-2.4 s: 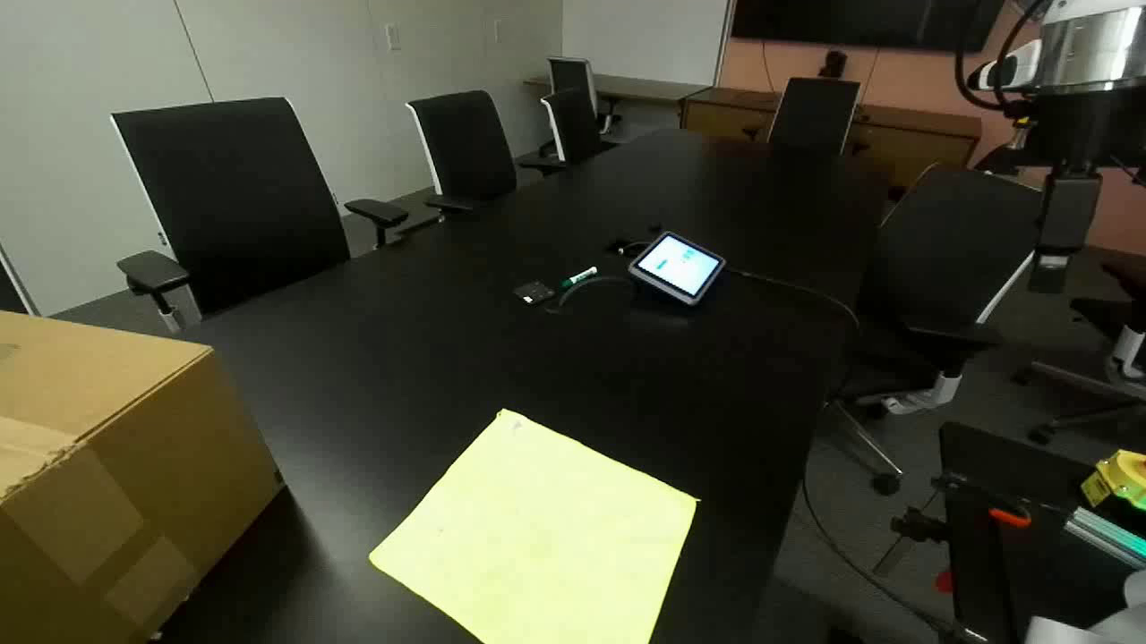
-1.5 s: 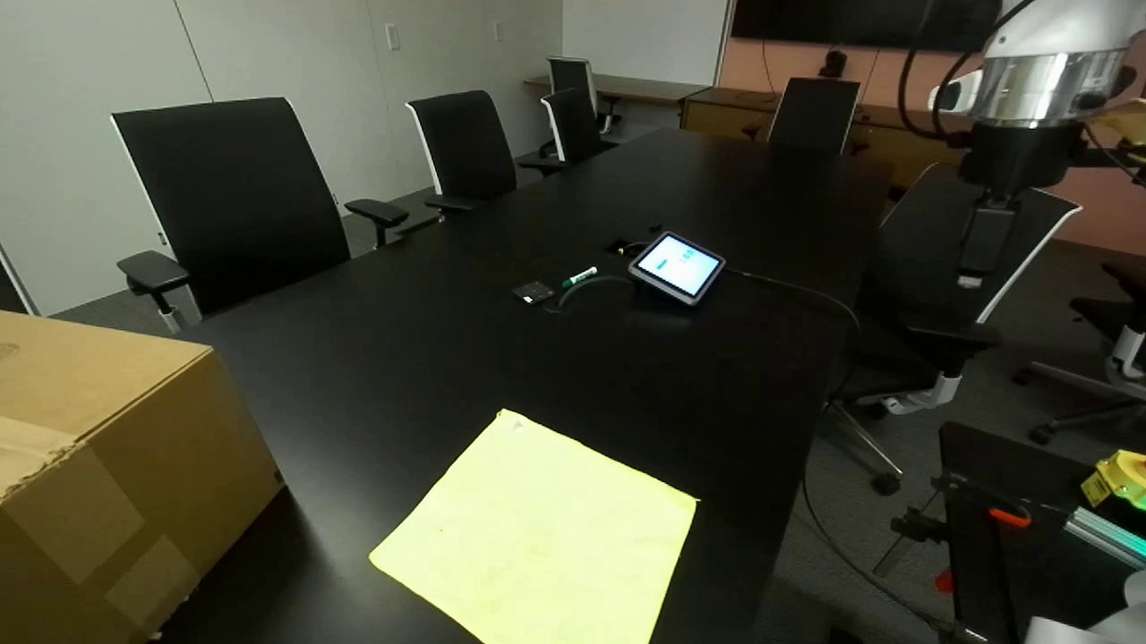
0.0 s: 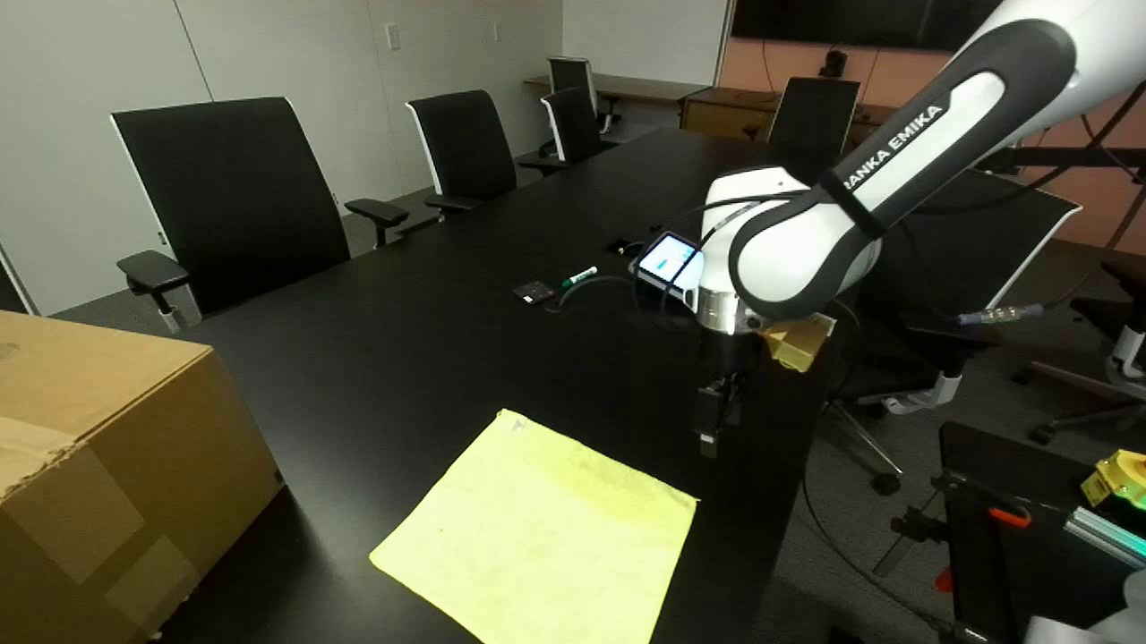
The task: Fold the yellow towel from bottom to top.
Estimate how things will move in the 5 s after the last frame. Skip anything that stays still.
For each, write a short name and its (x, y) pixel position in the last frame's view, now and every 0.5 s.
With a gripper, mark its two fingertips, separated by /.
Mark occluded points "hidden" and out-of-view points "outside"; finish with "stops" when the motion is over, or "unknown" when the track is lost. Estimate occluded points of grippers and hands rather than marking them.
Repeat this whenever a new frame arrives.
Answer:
gripper: (732, 422)/(712, 452) (702, 450)/(680, 485) (690, 482)/(667, 520) (691, 508)/(669, 550) (695, 512)/(675, 556) (691, 496)/(671, 538) (689, 480)/(673, 523) (678, 471)/(663, 514) (670, 475)/(654, 518) (671, 483)/(660, 512) (688, 506)/(687, 511)

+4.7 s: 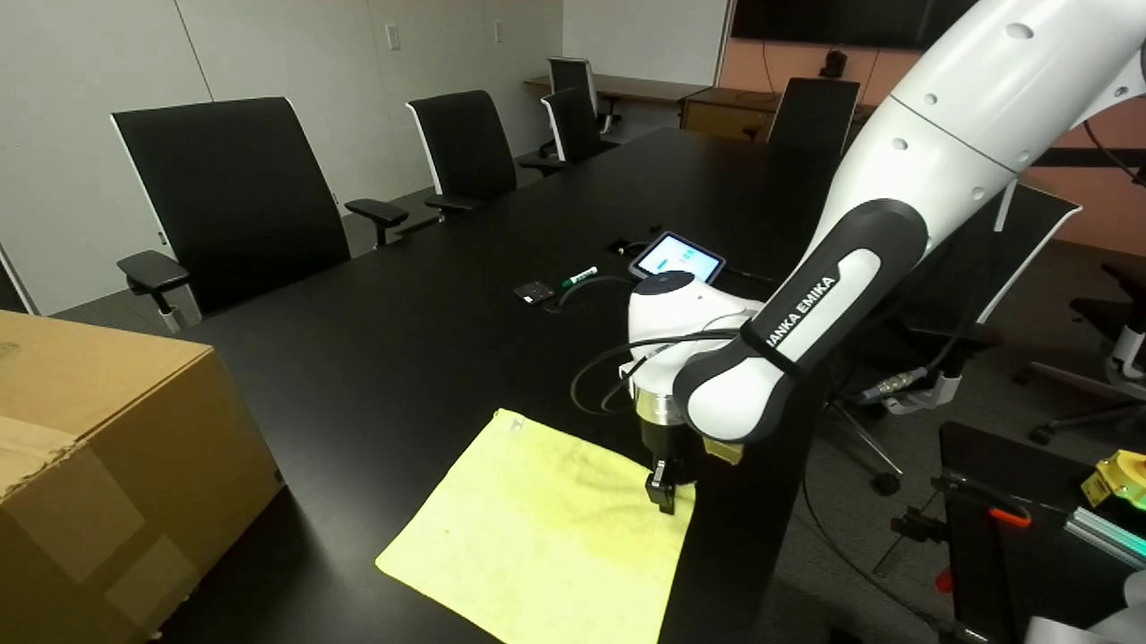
yellow towel: (546, 540) (555, 539) (550, 536) (541, 531) (534, 527) (527, 526) (512, 528) (508, 525) stops
gripper: (674, 488)/(666, 510) (694, 510)/(694, 512) (685, 498)/(685, 500) (660, 472)/(659, 474) (626, 452)/(626, 454) (608, 445)/(608, 447) (569, 431)/(567, 433) (542, 438)/(541, 439) (520, 421)/(510, 426) (531, 401)/(495, 418) (565, 404)/(532, 436)

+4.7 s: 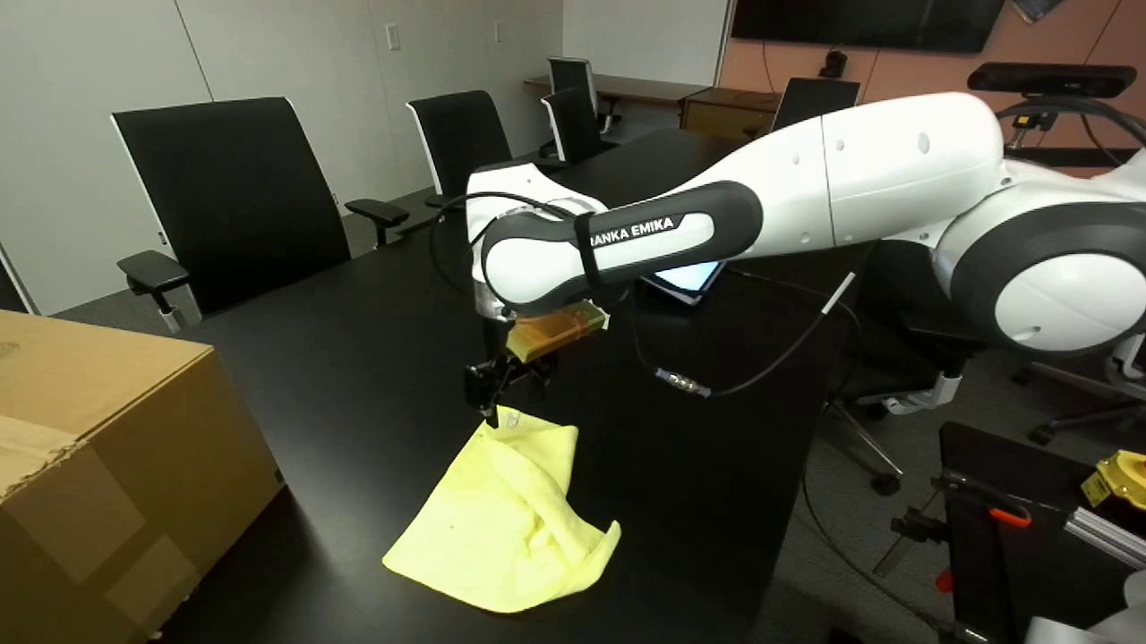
gripper: (539, 398)/(497, 421) (579, 406)/(553, 441) (608, 410)/(604, 452) (624, 436)/(635, 485) (657, 476)/(684, 528) (654, 496)/(691, 547) (641, 521)/(681, 577) (621, 538)/(658, 599) (615, 539)/(646, 599) (610, 541)/(638, 601) (598, 516)/(622, 575)

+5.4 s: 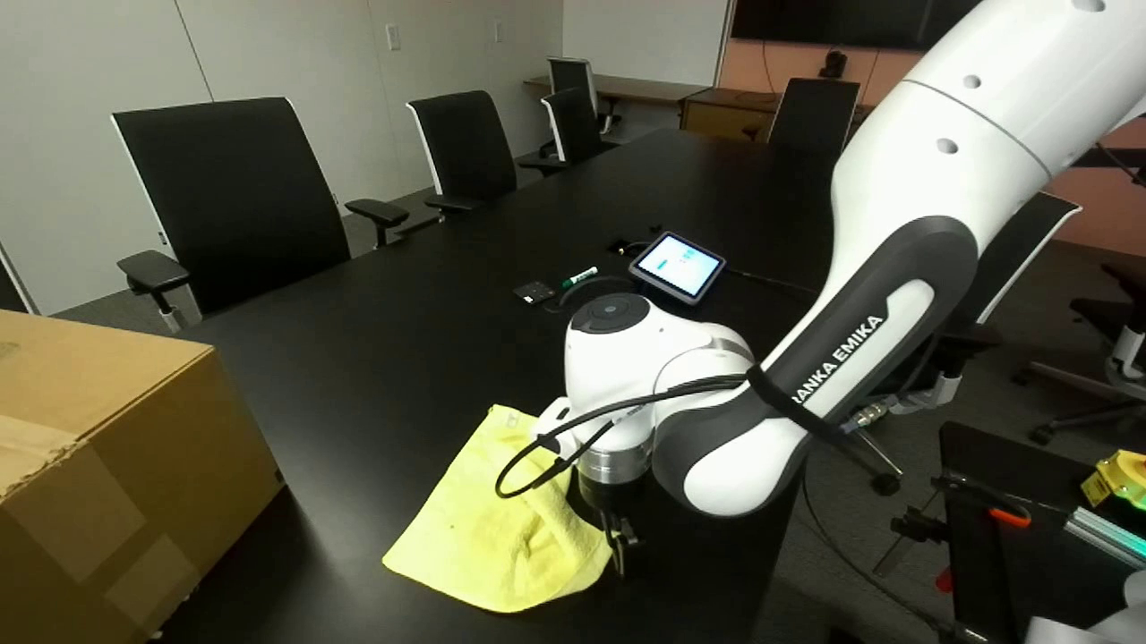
yellow towel: (503, 519) (503, 519) (503, 519) (506, 514) (501, 513) (488, 515) stops
gripper: (601, 516)/(623, 574) (607, 533)/(627, 582) (611, 547)/(617, 563) (626, 538)/(628, 541) (607, 513)/(608, 514) (532, 500)/(533, 503) (469, 496)/(469, 499) (436, 509)/(436, 512) (436, 466)/(433, 488) (480, 391)/(467, 440) (564, 336)/(548, 379)

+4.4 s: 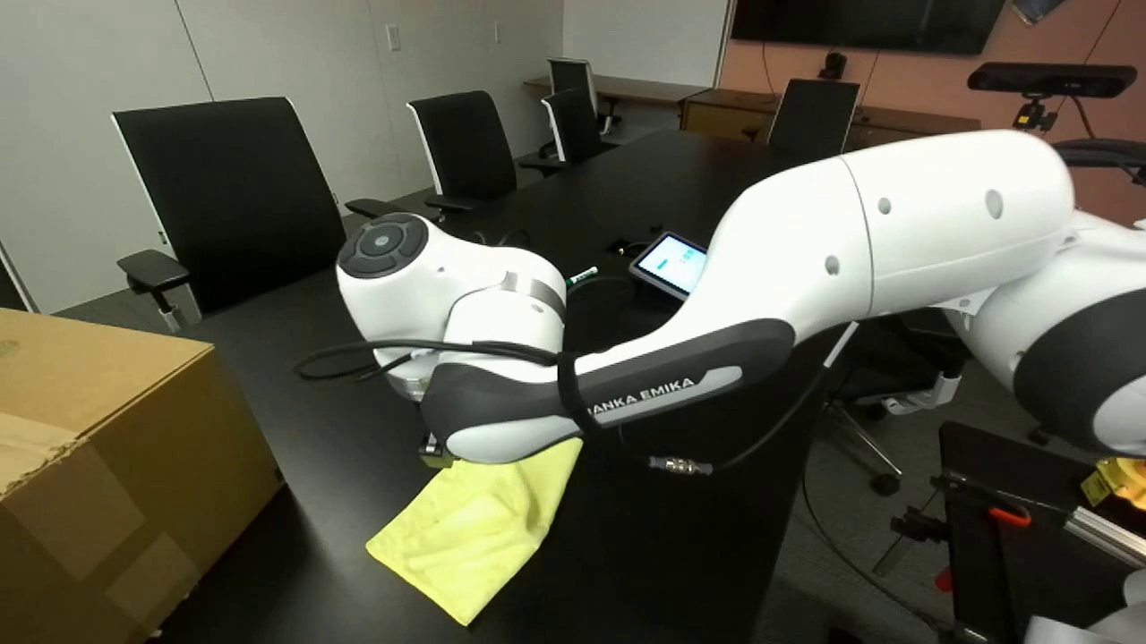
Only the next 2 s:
gripper: (465, 405)/(454, 451) (552, 343)/(537, 389) (602, 317)/(584, 355) (650, 303)/(628, 336) (705, 289)/(687, 318)

